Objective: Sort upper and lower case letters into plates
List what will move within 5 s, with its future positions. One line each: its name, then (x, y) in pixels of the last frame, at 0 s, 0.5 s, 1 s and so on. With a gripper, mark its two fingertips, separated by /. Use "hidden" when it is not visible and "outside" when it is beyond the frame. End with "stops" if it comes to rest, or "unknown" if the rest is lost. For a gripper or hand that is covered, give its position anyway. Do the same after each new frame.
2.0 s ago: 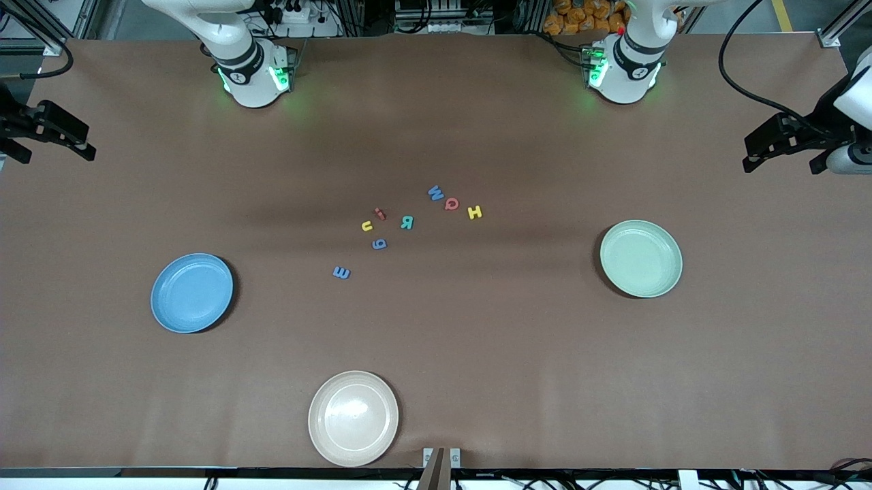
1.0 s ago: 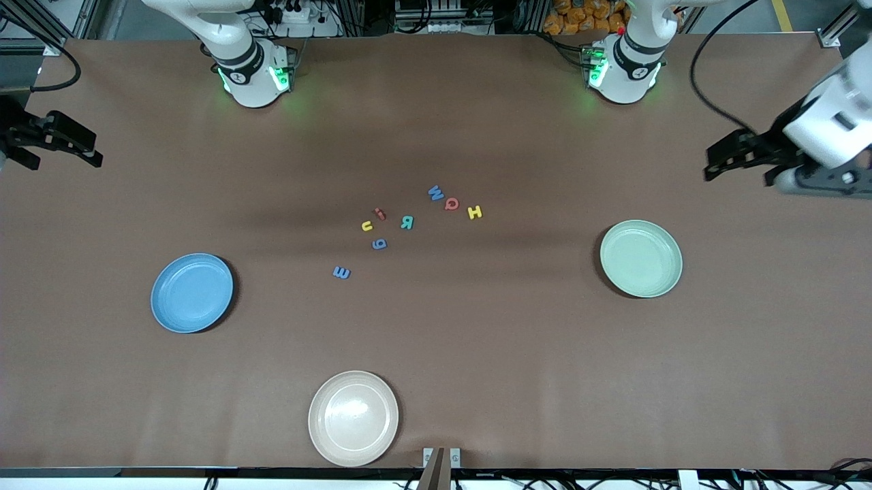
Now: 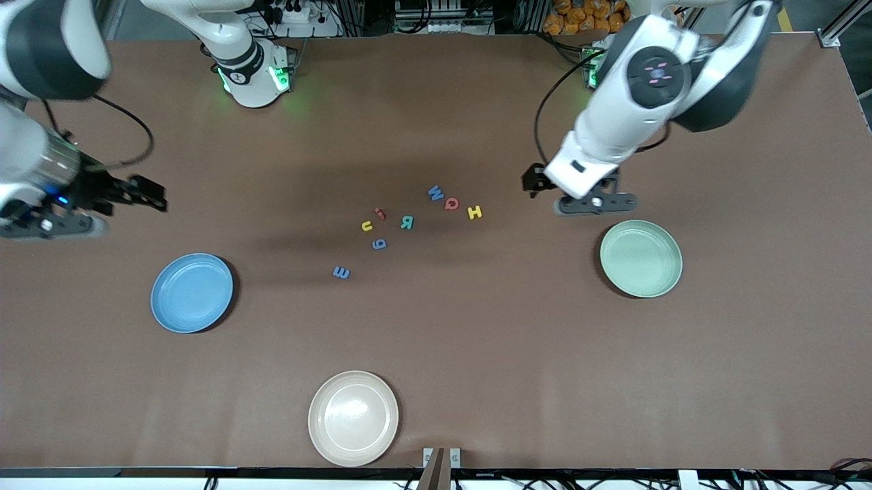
robot's left gripper: (533, 195)/(578, 193) (486, 194)/(526, 190) (466, 206)/(502, 200) (458, 208)/(492, 202) (462, 210)/(492, 205) (465, 216)/(493, 210) (464, 214)/(491, 209) (464, 213)/(487, 208) (468, 213)/(480, 211) (491, 230)/(503, 226) (548, 250)/(561, 246)
robot's right gripper: (114, 210)/(163, 206) (192, 247)/(238, 244) (239, 262)/(281, 257) (266, 262)/(307, 255) (286, 258)/(326, 249) (298, 257)/(335, 248) (334, 244)/(369, 230) (361, 233)/(392, 215) (359, 228)/(388, 209) (365, 223)/(393, 204) (371, 217)/(398, 198)

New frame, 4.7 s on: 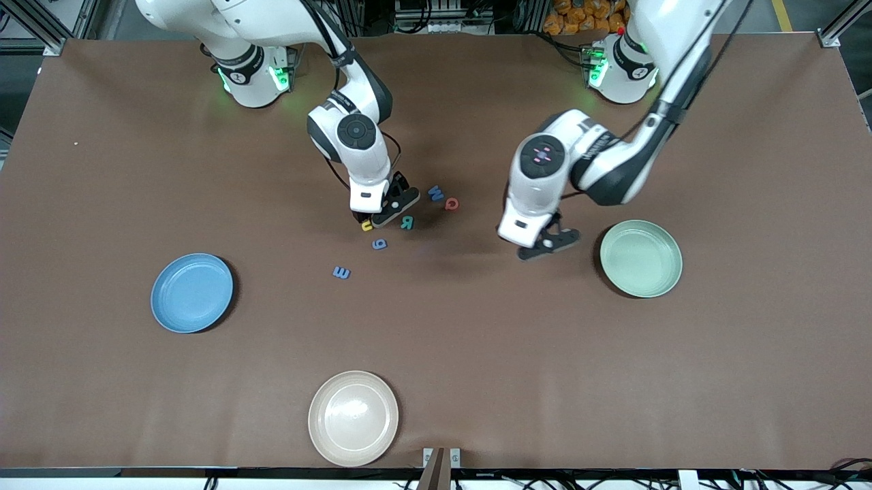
robot's left gripper: (517, 240)/(530, 235) (578, 257)/(591, 253) (623, 262)/(636, 258) (628, 260)/(642, 256) (615, 262)/(650, 253) (593, 260)/(629, 250) (565, 254)/(596, 242) (519, 237)/(547, 221) (476, 224)/(501, 205) (457, 216)/(479, 195) (450, 217)/(469, 195)
robot's right gripper: (371, 219)/(398, 199) (370, 217)/(397, 198) (370, 218)/(396, 199) (370, 220)/(396, 201) (373, 219)/(394, 204) (382, 215)/(386, 213) (376, 221)/(379, 219) (342, 238)/(346, 237) (300, 260)/(304, 259) (247, 274)/(251, 274) (205, 278)/(209, 278)

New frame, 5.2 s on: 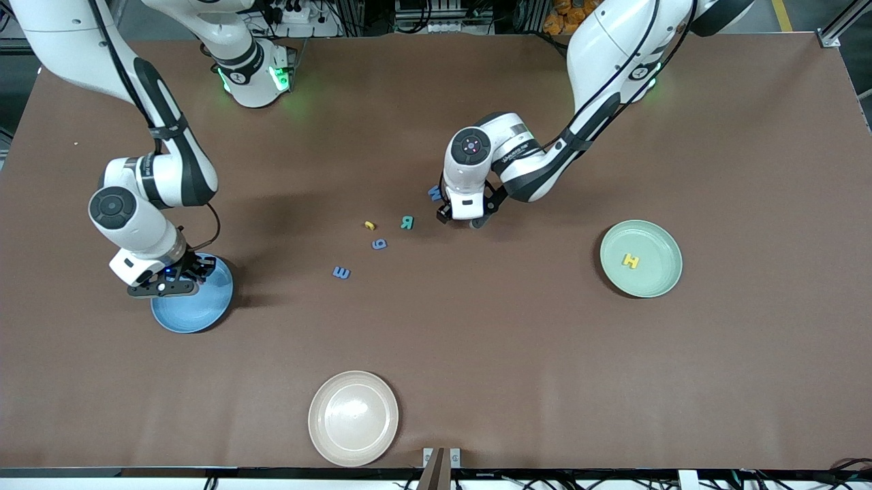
robot's left gripper: (447, 217)/(465, 195) (449, 220)/(462, 196) (449, 221)/(458, 195) (447, 217)/(456, 192) (448, 214)/(453, 201) (453, 218)/(458, 207) (476, 233)/(482, 222) (502, 246)/(510, 236) (530, 255)/(539, 245) (566, 261)/(577, 251) (601, 263)/(614, 255)
robot's right gripper: (195, 279)/(203, 278) (190, 283)/(225, 280) (245, 280)/(280, 268) (278, 265)/(310, 245) (309, 253)/(336, 228) (328, 244)/(352, 218) (337, 243)/(359, 217) (349, 237)/(370, 210) (357, 235)/(377, 208) stops

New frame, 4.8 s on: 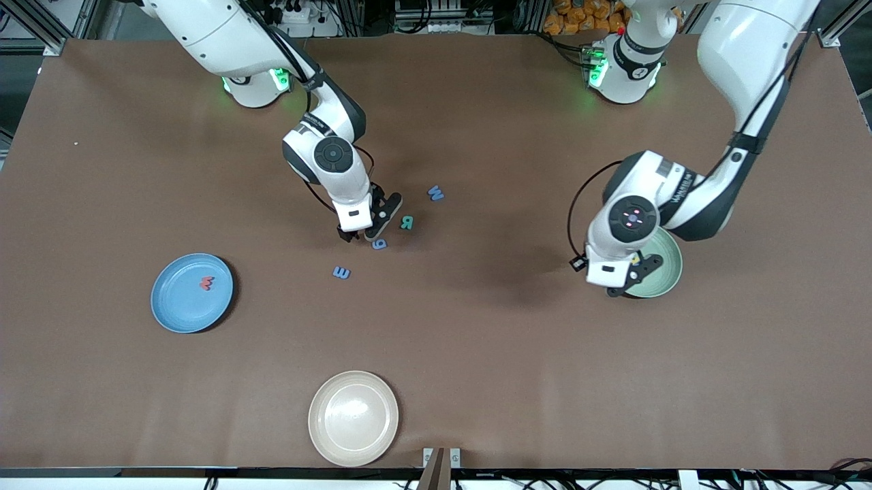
robot's left gripper: (585, 261)/(597, 252) (616, 263)/(628, 256) (616, 260)/(628, 254) (619, 260)/(632, 254) (610, 264)/(640, 250) (601, 266)/(635, 251) (569, 260)/(603, 243) (513, 241)/(549, 230) (461, 224)/(499, 221) (421, 219)/(458, 224) (407, 220)/(441, 228)
robot's right gripper: (356, 236)/(375, 209) (356, 235)/(376, 209) (358, 235)/(379, 209) (362, 231)/(377, 214) (369, 227)/(371, 224) (355, 245)/(358, 242) (300, 274)/(303, 271) (230, 289)/(234, 288) (194, 282)/(199, 281) (174, 282)/(205, 276) (161, 280)/(200, 274)

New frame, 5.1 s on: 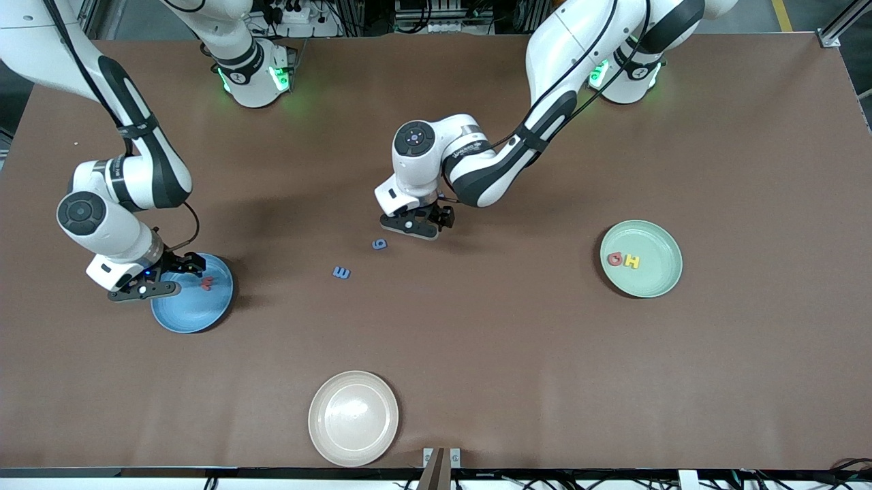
robot's left gripper: (404, 220)/(438, 228) (397, 220)/(430, 228) (394, 221)/(427, 229) (395, 222)/(425, 229) (396, 222)/(423, 227) (401, 224)/(416, 227) (409, 232)/(419, 234) (441, 247)/(452, 248) (491, 253)/(503, 251) (548, 255)/(560, 253) (582, 253)/(595, 251)
robot's right gripper: (159, 280)/(198, 274) (167, 277)/(206, 270) (158, 265)/(199, 260) (159, 260)/(199, 256) (169, 260)/(209, 255) (178, 260)/(217, 254) (196, 260)/(235, 253) (230, 264)/(269, 252) (285, 259)/(322, 243) (346, 244)/(380, 230) (354, 251)/(388, 238)

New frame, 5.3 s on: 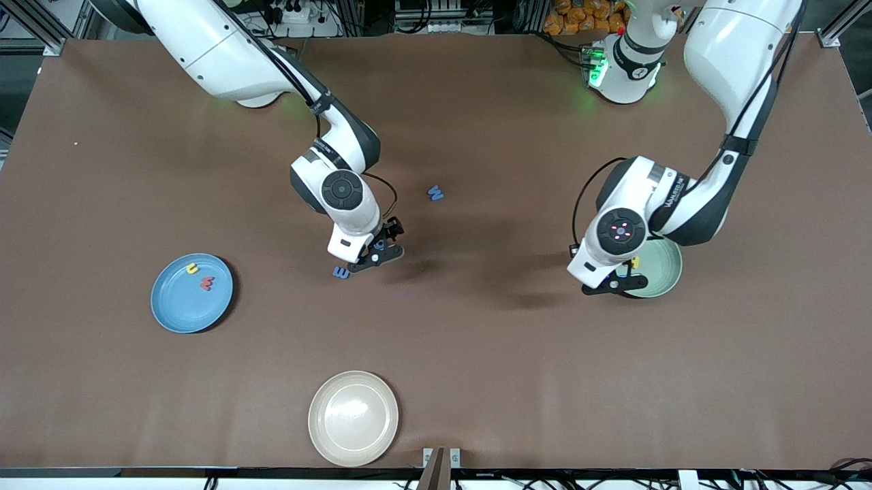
robot's left gripper: (592, 253)/(604, 251) (617, 258)/(629, 257) (617, 255)/(628, 254) (613, 256)/(634, 254) (593, 255)/(632, 253) (554, 244)/(592, 242) (508, 226)/(543, 217) (467, 214)/(499, 200) (434, 203)/(464, 188) (424, 197)/(453, 181) (423, 200)/(451, 184)
robot's right gripper: (359, 250)/(391, 238) (360, 248)/(393, 238) (361, 251)/(394, 242) (363, 252)/(395, 243) (362, 251)/(394, 241) (371, 251)/(387, 246) (370, 252)/(383, 249) (350, 263)/(363, 260) (275, 292)/(289, 289) (211, 301)/(225, 297) (181, 300)/(202, 295)

